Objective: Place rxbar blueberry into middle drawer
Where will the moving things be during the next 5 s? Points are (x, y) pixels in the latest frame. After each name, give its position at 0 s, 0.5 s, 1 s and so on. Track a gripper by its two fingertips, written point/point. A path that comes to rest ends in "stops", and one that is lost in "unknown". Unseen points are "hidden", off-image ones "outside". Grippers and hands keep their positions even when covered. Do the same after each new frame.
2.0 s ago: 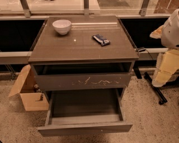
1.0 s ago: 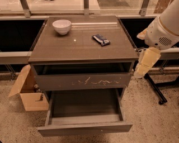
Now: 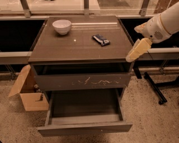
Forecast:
blue rxbar snack bar: (101, 40) (101, 40) (101, 40) (101, 40) (101, 40) (101, 40) (101, 40) (101, 40) (101, 39) (101, 37) (101, 32)
robot gripper with yellow fingers: (128, 60)/(135, 29) (122, 55)/(131, 27) (116, 51)/(127, 24) (110, 47)/(123, 24) (103, 45)/(118, 27) (99, 45)/(113, 29) (96, 44)/(111, 31) (95, 44)/(109, 32) (96, 42)/(105, 34) (98, 39)/(102, 34) (99, 34)/(103, 29)

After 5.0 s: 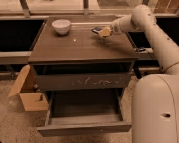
blue rxbar snack bar: (101, 32) (98, 33) (94, 34) (90, 37) (85, 44) (82, 50) (76, 65) (77, 80) (78, 83) (81, 89) (84, 94)
robot gripper with yellow fingers: (99, 34)/(103, 29) (97, 35)/(100, 29) (94, 36)/(97, 29) (91, 39)/(94, 32) (86, 47)/(88, 39) (83, 53)/(85, 44) (77, 68)/(78, 59) (77, 84)/(78, 74) (79, 87)/(79, 77) (81, 93)/(82, 83) (84, 99)/(84, 89)

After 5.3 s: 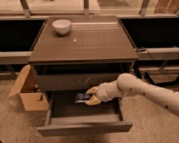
blue rxbar snack bar: (85, 98) (86, 100) (87, 101) (89, 102) (91, 103) (91, 103) (94, 105) (96, 105) (97, 106) (99, 106) (100, 110)
robot gripper with yellow fingers: (86, 103)/(86, 93) (86, 104)/(87, 94) (88, 106)/(88, 96) (90, 107)/(90, 98) (91, 107)/(91, 98) (91, 108)/(92, 99) (93, 109)/(95, 101) (96, 110)/(97, 101) (97, 110)/(98, 102) (97, 110)/(100, 99) (98, 115)/(104, 95)

